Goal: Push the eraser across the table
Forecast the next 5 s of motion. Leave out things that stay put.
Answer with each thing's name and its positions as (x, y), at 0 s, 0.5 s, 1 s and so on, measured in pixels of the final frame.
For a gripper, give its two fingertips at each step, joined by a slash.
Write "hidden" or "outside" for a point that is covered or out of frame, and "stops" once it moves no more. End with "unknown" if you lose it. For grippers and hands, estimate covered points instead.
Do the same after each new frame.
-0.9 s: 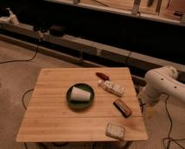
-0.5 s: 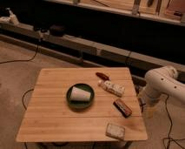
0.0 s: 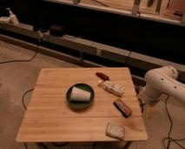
robot's right gripper: (149, 119)/(140, 99) (148, 119)/(140, 99) (149, 119)/(140, 99) (149, 119)/(140, 99) (148, 119)/(139, 99) (145, 117)/(134, 99) (142, 111)/(135, 101) (139, 108)/(138, 107) (138, 107)/(137, 106) (133, 107)/(133, 106) (129, 107)/(128, 106)

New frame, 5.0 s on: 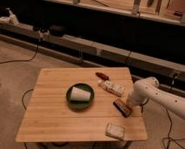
black and orange eraser: (123, 108) (118, 110) (112, 113) (107, 114) (101, 116) (96, 119) (91, 120) (88, 122) (86, 124) (83, 128) (82, 129)
robot's right gripper: (129, 107)/(128, 106) (123, 110)/(122, 109) (116, 112)/(115, 111) (111, 113)/(110, 112) (105, 115)/(104, 114) (100, 115)/(99, 115) (95, 117)/(94, 116) (93, 119)/(92, 118) (91, 121)/(90, 121) (88, 124)/(87, 123) (87, 126)/(85, 125)

